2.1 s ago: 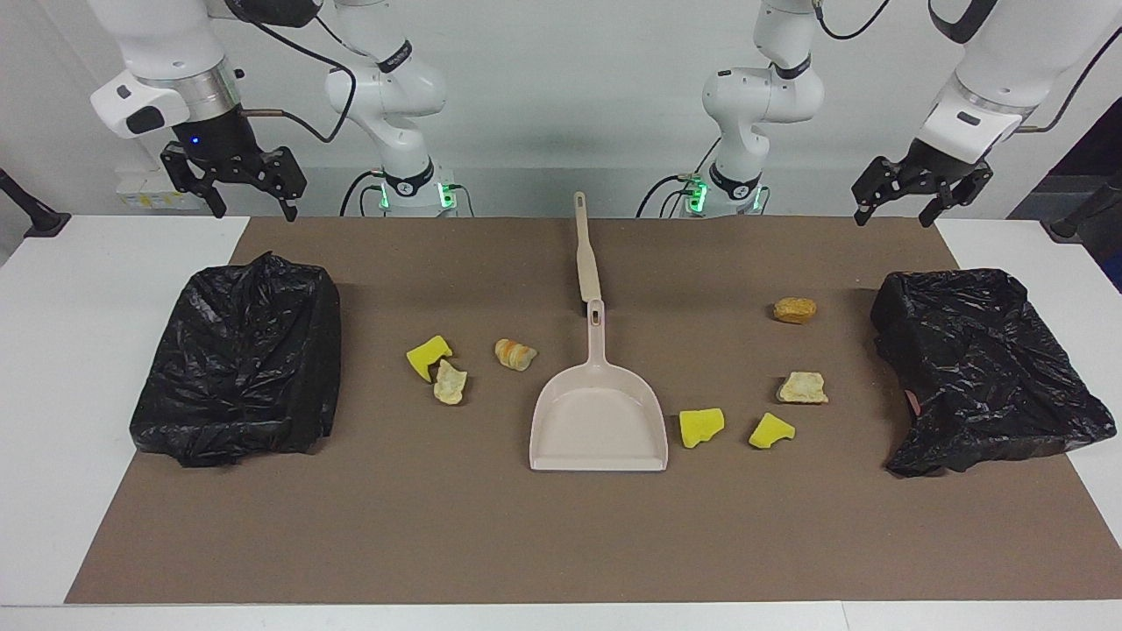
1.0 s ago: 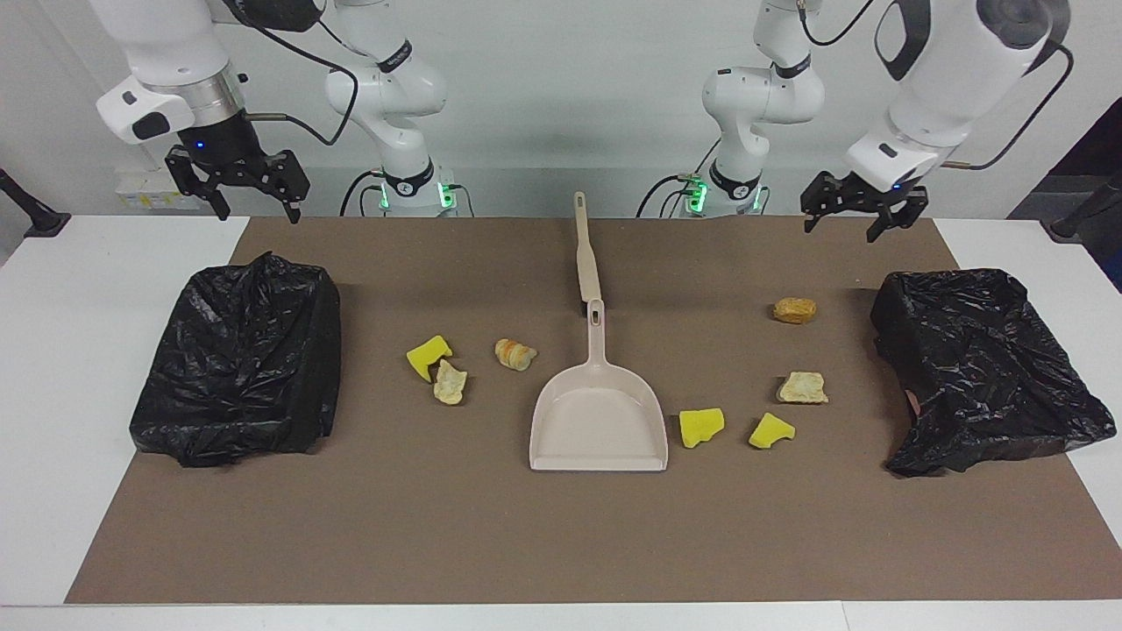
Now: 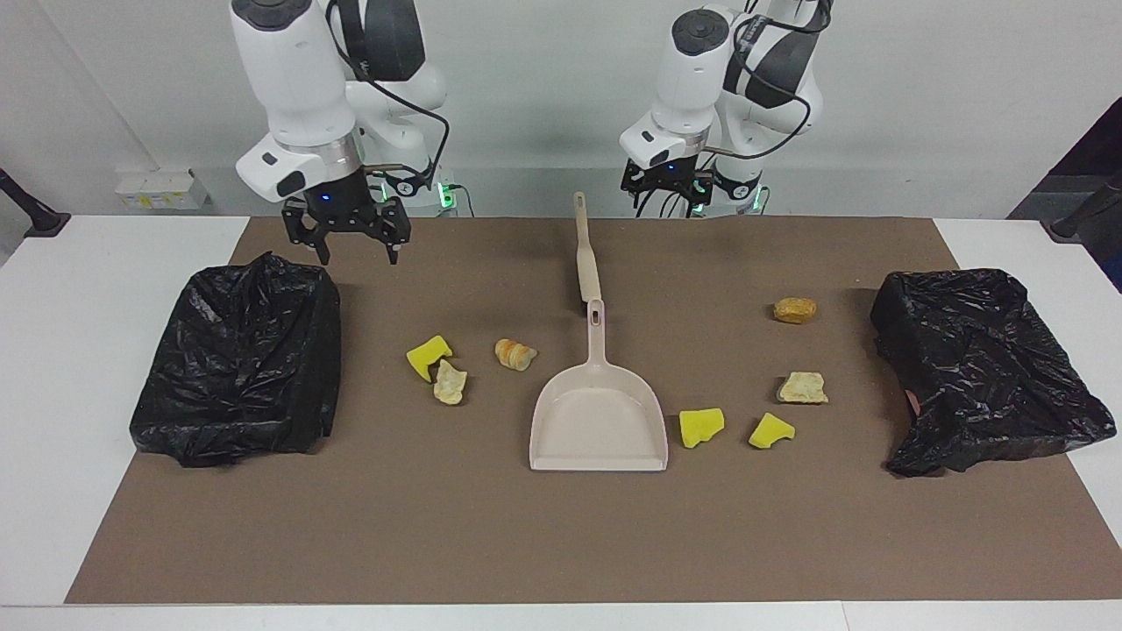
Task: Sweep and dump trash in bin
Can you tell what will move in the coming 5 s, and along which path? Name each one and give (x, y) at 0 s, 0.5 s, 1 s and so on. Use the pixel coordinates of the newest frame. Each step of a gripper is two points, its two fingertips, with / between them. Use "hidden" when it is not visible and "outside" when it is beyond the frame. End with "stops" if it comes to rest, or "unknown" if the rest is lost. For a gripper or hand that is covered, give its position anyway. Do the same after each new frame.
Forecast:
beige dustpan: (598, 407) (598, 407) (598, 407) (598, 407) (598, 407) (598, 407) (605, 413) (614, 386) (621, 343) (625, 333) (627, 334)
beige hand brush: (587, 259) (587, 259) (587, 259) hidden hidden (624, 261) (686, 270) (743, 274) (787, 267) (790, 282) (795, 313)
brown bread roll: (794, 310) (794, 310) (794, 310) (794, 310) (794, 310) (794, 310) (794, 310) (794, 310) (794, 310) (790, 316) (789, 346)
robot's left gripper: (636, 207)/(684, 215) (582, 223)/(626, 228) (564, 221)/(605, 224) (566, 231)/(603, 232) (578, 238)/(593, 238) (606, 230)/(617, 229) (662, 237)/(673, 233) (740, 258)/(751, 253) (762, 243)/(771, 235) (753, 261)/(761, 254) (763, 288)/(773, 282)
robot's right gripper: (332, 262)/(395, 262) (392, 297)/(451, 296) (490, 315)/(544, 317) (547, 324)/(598, 324) (572, 333)/(620, 331) (580, 333)/(613, 332) (585, 336)/(601, 335) (555, 302)/(569, 293) (542, 301)/(550, 288) (551, 299)/(558, 287) (554, 300)/(561, 288)

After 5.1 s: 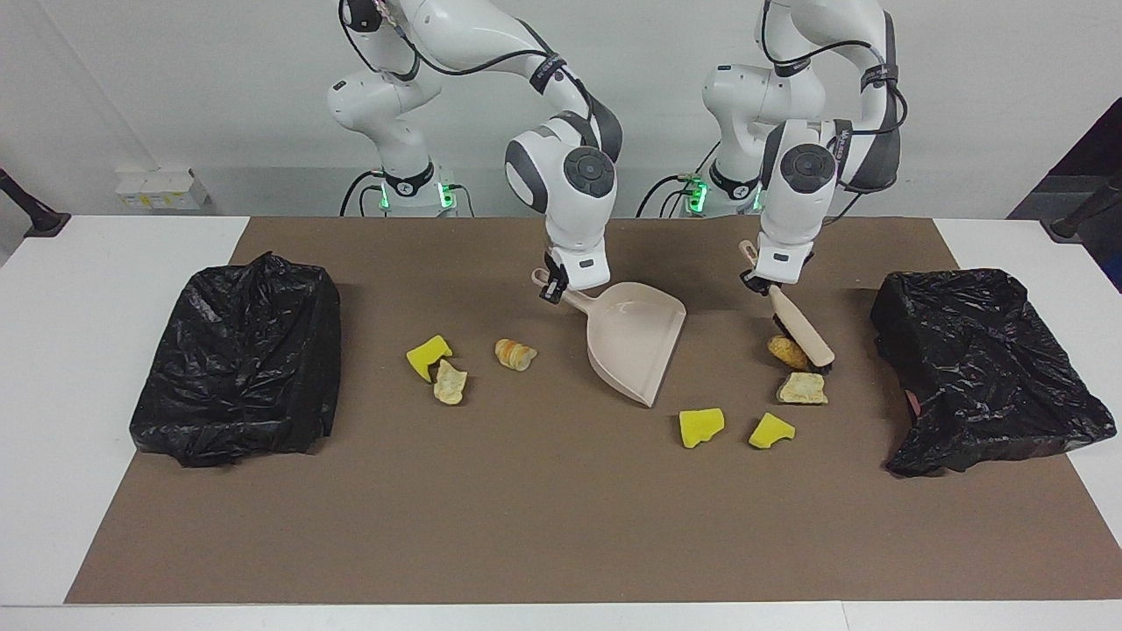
beige hand brush: (796, 319) (813, 335) (824, 339) (754, 343) (679, 328) (700, 334) (716, 385) (727, 405) (738, 369) (783, 344) (817, 352)
brown bread roll: (789, 352) (775, 358) (771, 359) (732, 356) (635, 335) (607, 335) stops
pale bread chunk: (801, 387) (799, 398) (796, 396) (729, 400) (668, 396) (665, 397) (669, 388) (672, 378) (677, 365) (681, 356) (682, 356)
yellow sponge piece: (701, 426) (701, 426) (701, 426) (699, 426) (678, 436) (679, 436) (680, 436) (684, 426) (698, 392) (714, 369) (718, 371)
yellow sponge piece: (770, 429) (770, 429) (769, 430) (761, 431) (757, 429) (757, 429) (757, 429) (756, 420) (758, 387) (762, 365) (761, 365)
robot's left gripper: (764, 292)/(774, 287) (792, 300)/(804, 297) (803, 305)/(815, 302) (743, 311)/(755, 310) (674, 293)/(687, 295) (716, 296)/(728, 301) (742, 349)/(754, 356) (746, 380)/(757, 388) (762, 319)/(774, 326) (778, 299)/(792, 303) (824, 315)/(837, 316)

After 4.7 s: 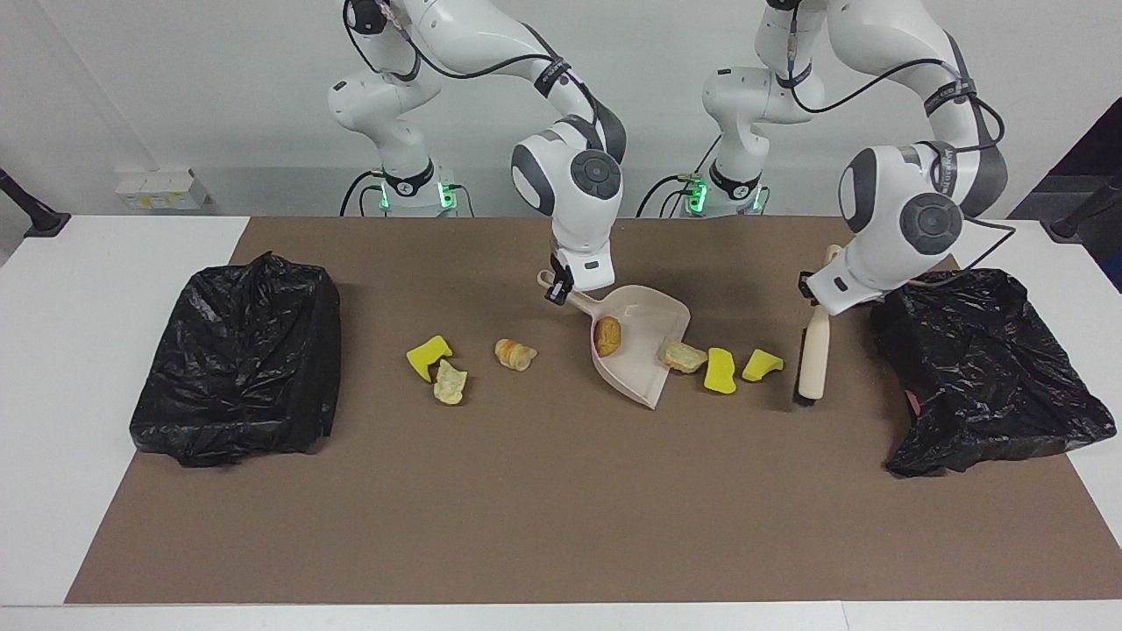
beige dustpan: (633, 337) (633, 337) (633, 337) (633, 337) (633, 337) (622, 340) (558, 335) (442, 324) (327, 321) (240, 316) (195, 308)
beige hand brush: (815, 345) (808, 355) (705, 344) (665, 330) (718, 345) (722, 341) (678, 316) (629, 291) (622, 283) stops
brown bread roll: (607, 335) (607, 335) (608, 335) (607, 335) (606, 335) (594, 337) (521, 331) (405, 317) (292, 315) (206, 313) (165, 311)
pale bread chunk: (682, 356) (679, 354) (648, 339) (630, 330) (635, 333) (625, 335) (557, 330) (443, 318) (332, 313) (245, 309) (208, 306)
yellow sponge piece: (719, 370) (712, 371) (663, 363) (633, 347) (647, 356) (639, 358) (569, 356) (449, 347) (330, 345) (248, 334) (220, 327)
yellow sponge piece: (761, 365) (753, 364) (682, 357) (648, 350) (668, 354) (661, 357) (597, 356) (480, 347) (361, 343) (280, 332) (249, 324)
robot's left gripper: (814, 302)/(828, 305) (802, 320)/(815, 322) (708, 308)/(720, 312) (667, 292)/(679, 296) (712, 308)/(724, 309) (712, 307)/(724, 306) (662, 284)/(674, 281) (607, 257)/(618, 256) (603, 258)/(621, 256) (650, 278)/(692, 273) (765, 283)/(813, 287)
robot's right gripper: (559, 303)/(566, 291) (559, 303)/(566, 291) (559, 303)/(566, 291) (558, 303)/(565, 291) (558, 303)/(565, 291) (549, 302)/(558, 290) (469, 283)/(481, 271) (355, 267)/(369, 254) (240, 265)/(256, 253) (140, 279)/(156, 267) (80, 274)/(91, 260)

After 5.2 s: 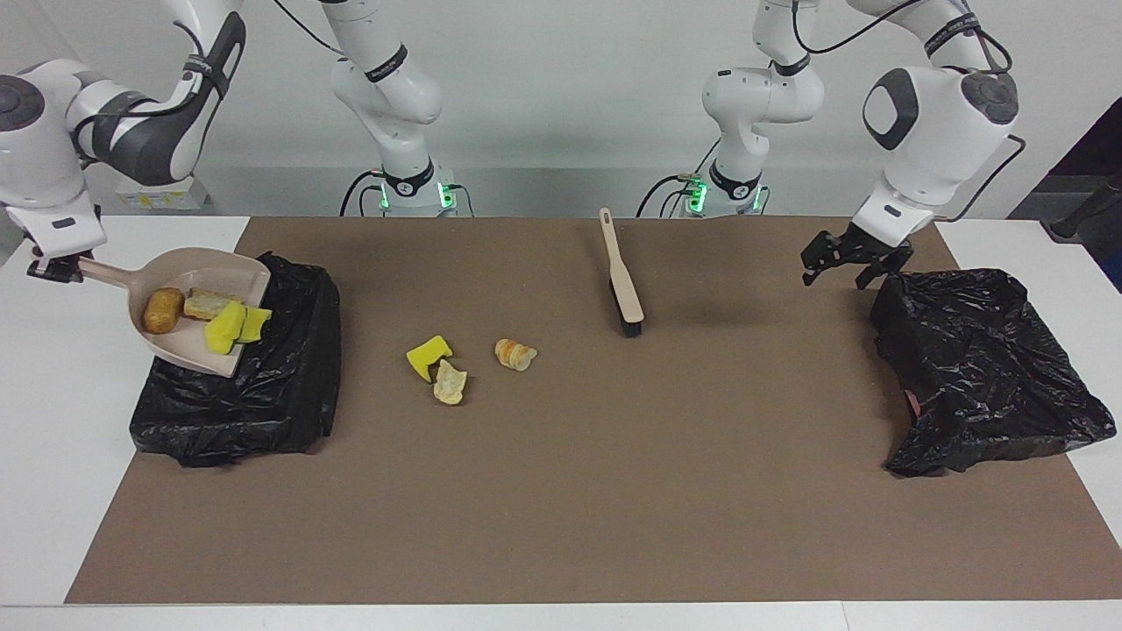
beige dustpan: (191, 305) (191, 293) (183, 254) (248, 246) (357, 273) (478, 350) (583, 420) (638, 443) (648, 450) stops
brown bread roll: (163, 310) (205, 319) (255, 305) (258, 320) stops
pale bread chunk: (209, 305) (240, 303) (264, 286) stops
yellow sponge piece: (224, 326) (253, 334) (270, 335) stops
yellow sponge piece: (252, 323) (271, 331) (289, 325) stops
robot's left gripper: (807, 283)/(856, 285) (883, 267)/(931, 265) (894, 244)/(947, 242) stops
robot's right gripper: (74, 279)/(84, 263) (72, 274)/(78, 256) (64, 229)/(69, 211) (91, 162)/(102, 146) (275, 189)/(293, 181) (455, 256)/(474, 254) (572, 334)/(589, 333) (624, 363)/(642, 363) (636, 371)/(652, 370) (622, 368)/(658, 367) (597, 297)/(649, 292)

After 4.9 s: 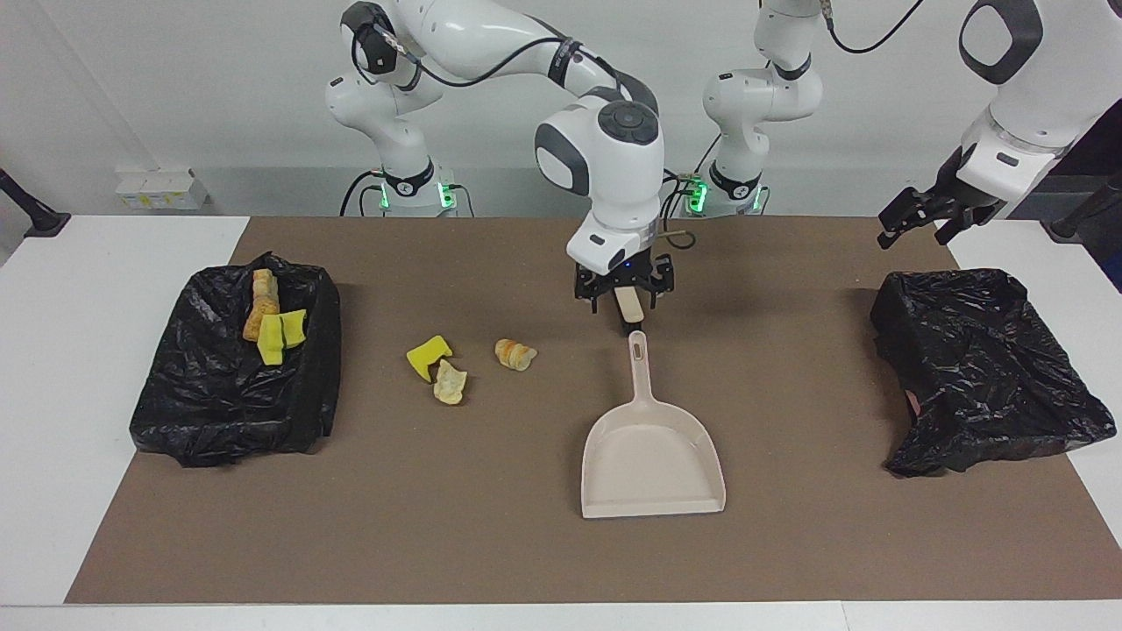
beige dustpan: (650, 452) (650, 452) (650, 452) (650, 452) (650, 452) (650, 452) (660, 452) (678, 443) (680, 414) (661, 383) (635, 359)
beige hand brush: (621, 279) (621, 279) (621, 279) (622, 280) (616, 286) (540, 286) (410, 327) (422, 348) (480, 342) (512, 327) (522, 315)
yellow sponge piece: (428, 356) (428, 356) (428, 356) (428, 356) (428, 356) (428, 356) (428, 356) (452, 355) (506, 341) (538, 331) (545, 327)
pale bread chunk: (449, 382) (449, 382) (449, 382) (449, 382) (449, 382) (449, 382) (449, 382) (459, 386) (508, 382) (534, 378) (532, 376)
small croissant piece: (514, 354) (514, 354) (514, 354) (514, 354) (514, 354) (514, 354) (514, 354) (514, 354) (540, 349) (557, 344) (558, 343)
robot's left gripper: (887, 244)/(940, 240) (887, 244)/(940, 240) (851, 242)/(911, 244) (752, 304)/(810, 313) (659, 365)/(712, 371) (616, 371)/(664, 373) (636, 374)/(653, 375) (663, 362)/(680, 363) (724, 334)/(741, 341) (721, 308)/(730, 321) (691, 310)/(696, 323)
robot's right gripper: (596, 309)/(649, 305) (601, 243)/(645, 235) (593, 238)/(632, 230) (601, 240)/(625, 235) (604, 248)/(616, 246) (529, 232)/(542, 232) (406, 269)/(421, 270) (404, 301)/(417, 302) (500, 289)/(513, 289) (448, 261)/(461, 263) (478, 269)/(491, 270)

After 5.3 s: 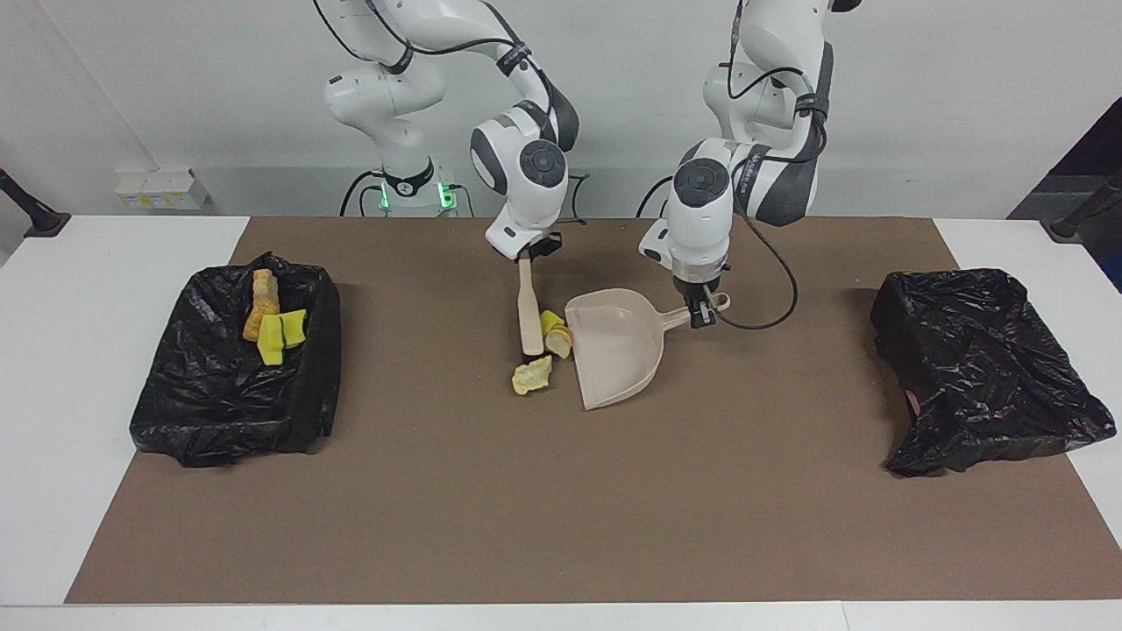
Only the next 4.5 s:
beige dustpan: (619, 344) (619, 345) (616, 346) (614, 350) (626, 362) (675, 377) (703, 381) (706, 389) (714, 391) (715, 393)
beige hand brush: (528, 307) (582, 295) (526, 332) (536, 342) (552, 308) (554, 272) (579, 261) (582, 268) stops
yellow sponge piece: (550, 324) (633, 331) (622, 331) (622, 332) (642, 339) (687, 347) (713, 352) (717, 362) (724, 365) (725, 366)
pale bread chunk: (531, 375) (535, 373) (535, 373) (568, 358) (614, 347) (660, 355) (685, 359) (689, 364) (696, 368) (698, 371)
small croissant piece: (559, 342) (629, 356) (626, 359) (624, 363) (638, 376) (683, 392) (705, 398) (711, 403) (721, 407) (724, 408)
robot's left gripper: (692, 313)/(696, 326) (690, 318)/(694, 331) (689, 318)/(695, 331) (686, 318)/(692, 330) (691, 331)/(698, 343) (754, 340)/(760, 353) (779, 343)/(785, 356) (782, 371)/(788, 382) (791, 367)/(799, 382) (791, 364)/(801, 383)
robot's right gripper: (516, 261)/(528, 261) (571, 237)/(584, 236) (467, 271)/(481, 270) (522, 291)/(535, 289) (557, 264)/(570, 261) (531, 211)/(545, 210) (578, 217)/(589, 216) (573, 222)/(584, 221) (561, 237)/(585, 236) (496, 289)/(544, 292)

